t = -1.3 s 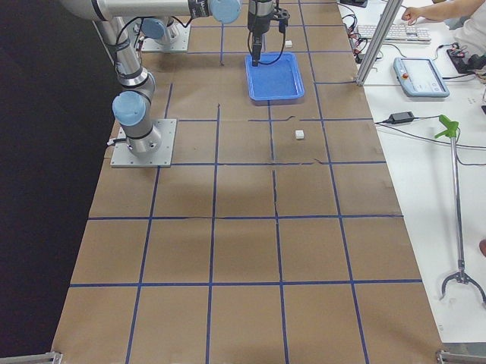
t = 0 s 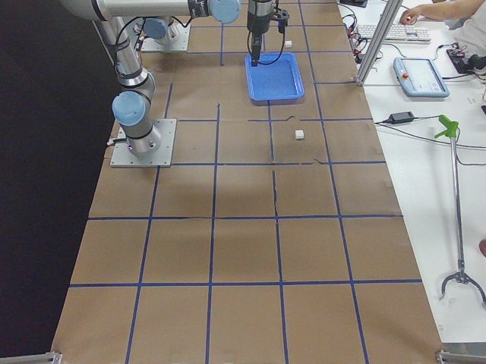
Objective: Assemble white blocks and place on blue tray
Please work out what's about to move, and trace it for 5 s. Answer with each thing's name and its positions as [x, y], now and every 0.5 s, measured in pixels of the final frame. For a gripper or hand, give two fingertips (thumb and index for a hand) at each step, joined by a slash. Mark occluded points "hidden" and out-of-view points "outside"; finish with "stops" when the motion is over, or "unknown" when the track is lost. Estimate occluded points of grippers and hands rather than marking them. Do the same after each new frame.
white block: [289, 44] hidden hidden hidden hidden [292, 35] [286, 45] [275, 62] [269, 72] [267, 75] [267, 75]
right gripper: [254, 58]/[254, 66] [261, 62]/[269, 70] [267, 66]/[284, 73] [273, 75]/[296, 81] [280, 93]/[303, 98] [286, 112]/[309, 115] [289, 124]/[310, 125] [290, 132]/[308, 132] [292, 135]/[306, 135] [295, 133]/[304, 133] [296, 128]/[305, 128]
left gripper: outside outside outside outside outside [290, 37]/[292, 33] [283, 46]/[287, 43] [272, 61]/[279, 60] [266, 70]/[274, 70] [261, 68]/[271, 68] [252, 43]/[268, 43]

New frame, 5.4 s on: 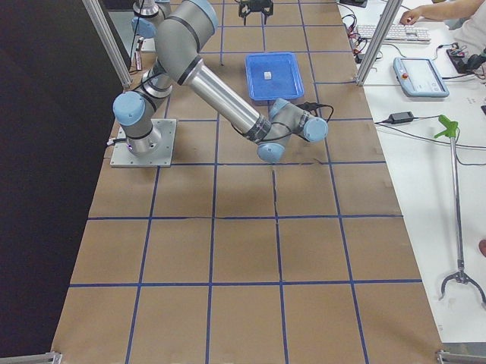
right gripper: [296, 124]/[305, 124] [288, 104]/[296, 104] [279, 88]/[287, 88] [270, 80]/[278, 80] [267, 77]/[274, 77] [266, 78]/[274, 78] stops

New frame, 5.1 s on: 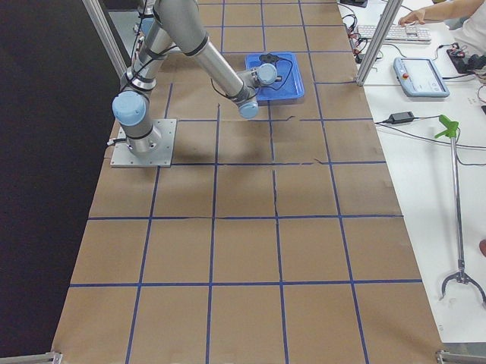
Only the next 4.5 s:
right gripper: [264, 80]/[271, 80] [264, 80]/[271, 80] [263, 78]/[273, 78] [261, 75]/[277, 76] [261, 71]/[276, 74] [262, 66]/[273, 73] [262, 61]/[271, 71] [263, 59]/[268, 69] [263, 58]/[266, 67] [263, 57]/[264, 65]
human hand: [409, 24]/[399, 24] [409, 24]/[399, 24] [409, 25]/[399, 23] [407, 27]/[399, 23] [407, 26]/[399, 21] [408, 22]/[399, 17] [408, 19]/[399, 14] [408, 16]/[400, 12] stops

